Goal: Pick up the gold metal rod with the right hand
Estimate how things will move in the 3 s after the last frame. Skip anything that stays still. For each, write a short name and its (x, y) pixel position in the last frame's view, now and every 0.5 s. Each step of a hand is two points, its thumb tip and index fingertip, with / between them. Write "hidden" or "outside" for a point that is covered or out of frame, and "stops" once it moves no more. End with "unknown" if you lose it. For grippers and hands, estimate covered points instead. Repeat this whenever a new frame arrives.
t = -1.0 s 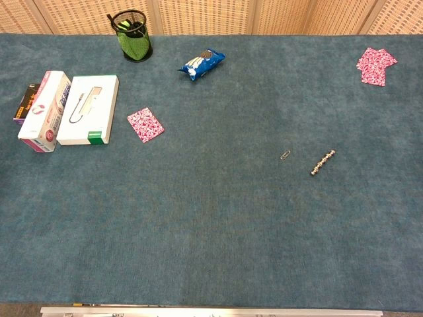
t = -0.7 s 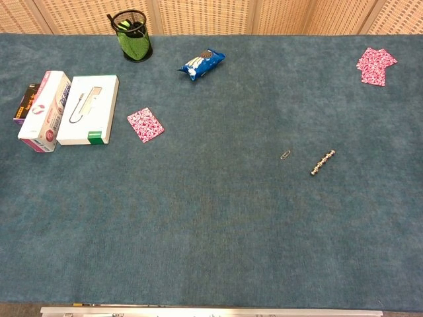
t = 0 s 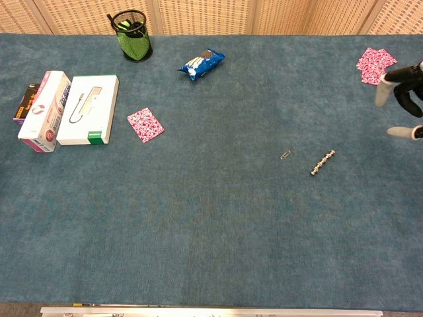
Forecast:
gold beaded metal rod: (323, 162) (323, 162) (323, 162) (323, 162) (323, 162) (321, 159) (316, 149)
silver five-fingered robot hand: (389, 131)/(380, 106) (344, 165)/(332, 147) (334, 172)/(327, 160) (325, 174)/(318, 163) (318, 174)/(311, 165) (315, 170)/(310, 161) (311, 158)/(307, 149)

